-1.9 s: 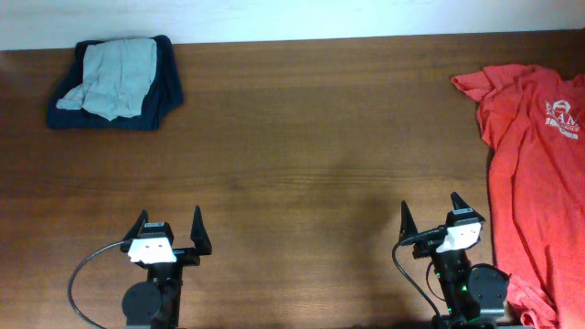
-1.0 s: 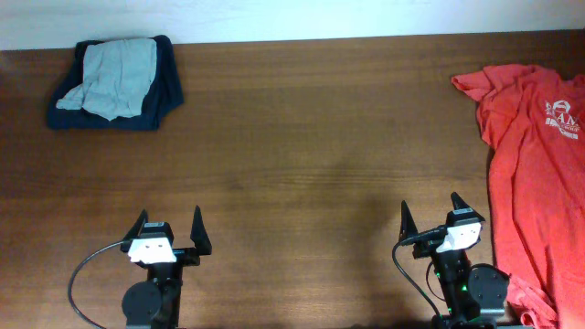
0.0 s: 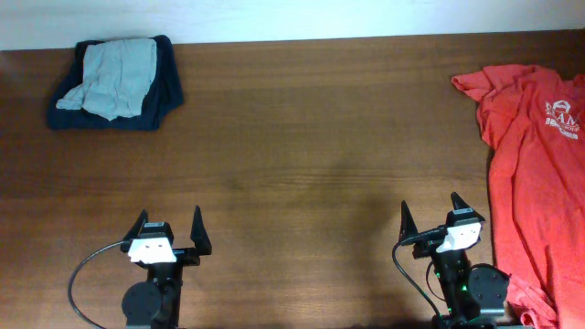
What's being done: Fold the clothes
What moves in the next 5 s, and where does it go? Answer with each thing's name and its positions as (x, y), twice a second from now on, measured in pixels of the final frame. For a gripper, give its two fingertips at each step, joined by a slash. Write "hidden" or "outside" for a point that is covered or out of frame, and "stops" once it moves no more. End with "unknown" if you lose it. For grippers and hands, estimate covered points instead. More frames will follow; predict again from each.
robot's right gripper: (405, 202)/(452, 194) (405, 202)/(452, 194) (405, 201)/(451, 195) (443, 179)/(493, 184) (469, 74)/(528, 82) (521, 59)/(573, 76) (501, 68)/(541, 82) (499, 77)/(524, 85) (488, 99)/(504, 105) (492, 105)/(500, 108) (493, 107)/(502, 113)

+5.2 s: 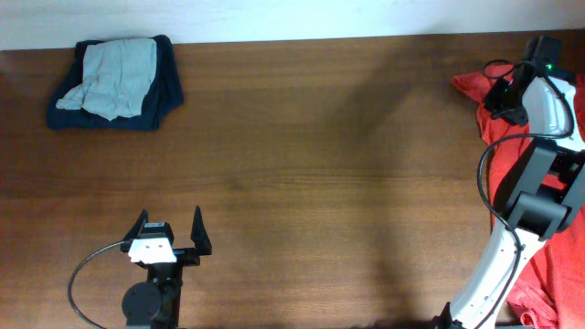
orange-red FRAM T-shirt: (543, 178) (543, 178) (543, 178) (543, 178) (544, 177) (546, 175) (548, 172) (545, 165) (452, 169) (402, 177) (391, 177)
robot's right gripper: (491, 107)/(503, 115) (491, 108)/(502, 115) (490, 110)/(500, 116) (492, 117)/(492, 117) (501, 105)/(502, 105) (529, 75)/(530, 75) (541, 62)/(541, 62) (517, 43)/(517, 43) (340, 44)/(340, 44) (228, 119)/(228, 119) (207, 135)/(216, 127)

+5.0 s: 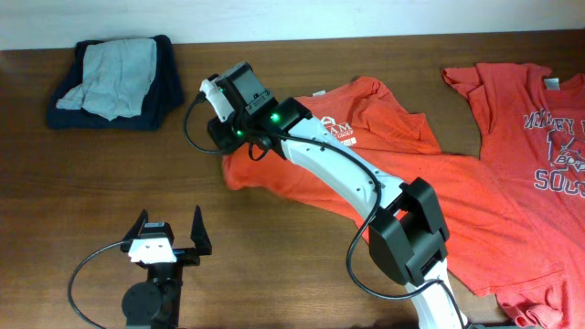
orange-red FRAM T-shirt: (391, 177) (390, 177) (389, 177) (389, 177) (389, 177) (389, 177) (389, 177) (393, 175) (400, 171) stops
robot's right gripper: (207, 135)/(216, 127) (254, 101)/(271, 91) (410, 79)/(433, 80) (435, 85)/(454, 87) (410, 107)/(429, 105) (408, 113)/(428, 109) (413, 123)/(429, 120) (441, 121)/(442, 121) (488, 128)/(489, 128) (487, 75)/(517, 79) (488, 64)/(535, 74)

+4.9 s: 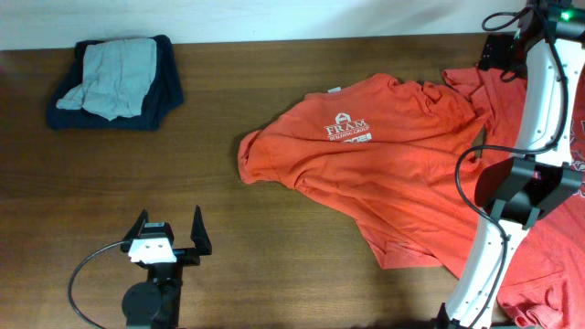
orange-red FRAM T-shirt: (400, 170) (400, 170) (400, 170) (400, 170) (400, 170) (400, 170) (400, 170) (400, 170) (390, 168) (344, 166) (306, 170)
robot's left gripper: (145, 212)/(194, 207) (145, 212)/(194, 207) (135, 196)/(188, 193) (173, 86)/(221, 88) (224, 112)/(245, 115) (246, 131)/(265, 139) (252, 132)/(271, 141) (263, 141)/(268, 144) (248, 127)/(248, 127) (184, 149)/(184, 149) (155, 180)/(155, 180)

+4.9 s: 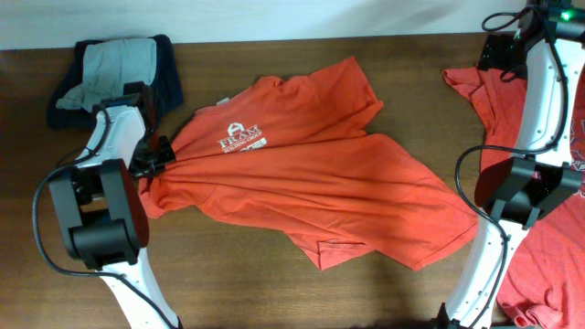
orange-red FRAM T-shirt: (306, 170) (306, 170) (306, 170) (306, 170) (306, 170) (306, 170) (302, 168) (296, 164) (290, 160) stops
robot's left gripper: (155, 177)/(155, 177) (150, 135)/(161, 131) (254, 65)/(254, 65) (270, 71)/(289, 85) (276, 72)/(291, 89) (282, 79)/(295, 94) (289, 82)/(295, 89) (282, 68)/(282, 68) (241, 50)/(241, 50) (189, 41)/(226, 52) outside/(214, 1)

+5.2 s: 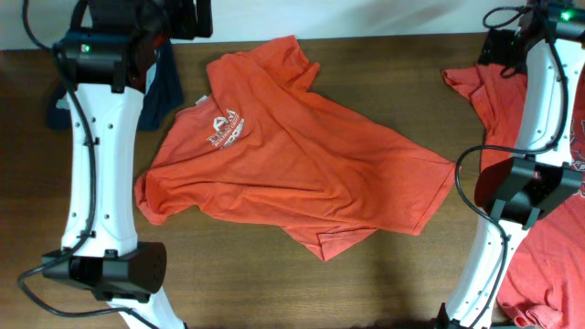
orange-red FRAM T-shirt: (286, 159) (286, 159) (286, 159) (287, 159) (295, 150) (307, 140) (312, 138) stops
robot's left gripper: (149, 2)/(205, 4) (156, 19)/(209, 21) stops
robot's right gripper: (488, 56)/(534, 67) (442, 93)/(456, 99) (377, 137)/(377, 137) (377, 141)/(377, 141) (394, 118)/(394, 118) (415, 91)/(415, 91) (426, 48)/(442, 48) (445, 49)/(445, 49) (427, 94)/(428, 94) (396, 186)/(399, 187) (376, 203)/(390, 206)

